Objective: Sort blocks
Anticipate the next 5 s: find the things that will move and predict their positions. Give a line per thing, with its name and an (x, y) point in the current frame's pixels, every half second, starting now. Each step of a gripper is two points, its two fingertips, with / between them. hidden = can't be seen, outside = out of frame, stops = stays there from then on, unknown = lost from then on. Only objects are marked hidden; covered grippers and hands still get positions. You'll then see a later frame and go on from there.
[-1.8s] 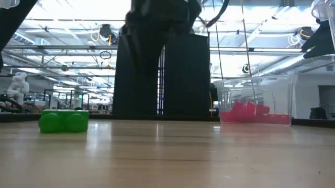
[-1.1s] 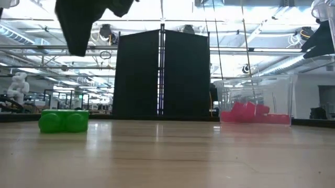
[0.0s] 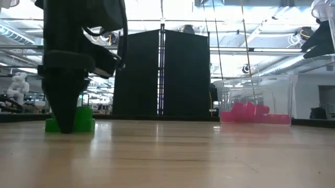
green toy block: (70, 121) (92, 112) hidden hidden hidden hidden hidden hidden hidden hidden hidden
robot's left gripper: (63, 126)/(65, 128) (78, 124)/(79, 125) (106, 60)/(107, 59) outside outside outside outside outside outside outside outside
robot's right gripper: (302, 49)/(304, 57) (302, 49)/(304, 57) (302, 49)/(304, 57) (302, 49)/(304, 57) (301, 49)/(304, 57) (301, 49)/(304, 56) (301, 49)/(304, 56) (301, 49)/(304, 56) (294, 36)/(295, 45) (320, 3)/(319, 14) outside

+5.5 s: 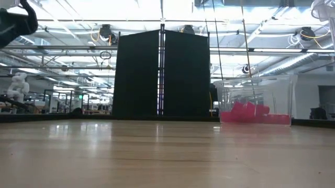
robot's left gripper: outside (62, 7)/outside (24, 51)/(26, 29) outside outside outside outside outside (74, 23)/(54, 8) (76, 25)/(57, 10) (76, 27)/(57, 12)
robot's right gripper: outside outside/(286, 1) outside/(280, 6) outside/(280, 5) outside/(275, 12) (271, 9)/(265, 23) (265, 26)/(257, 39) (272, 26)/(261, 38) (269, 39)/(260, 49) (270, 40)/(261, 50) (279, 28)/(266, 38)

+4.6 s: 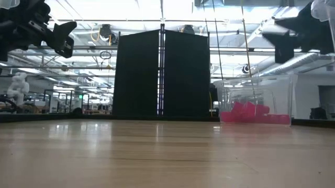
robot's left gripper: (75, 25)/(57, 10) (75, 26)/(57, 11) (75, 33)/(57, 17) (80, 35)/(64, 21) stops
robot's right gripper: (273, 29)/(262, 39) (277, 30)/(265, 39) (270, 40)/(261, 49) stops

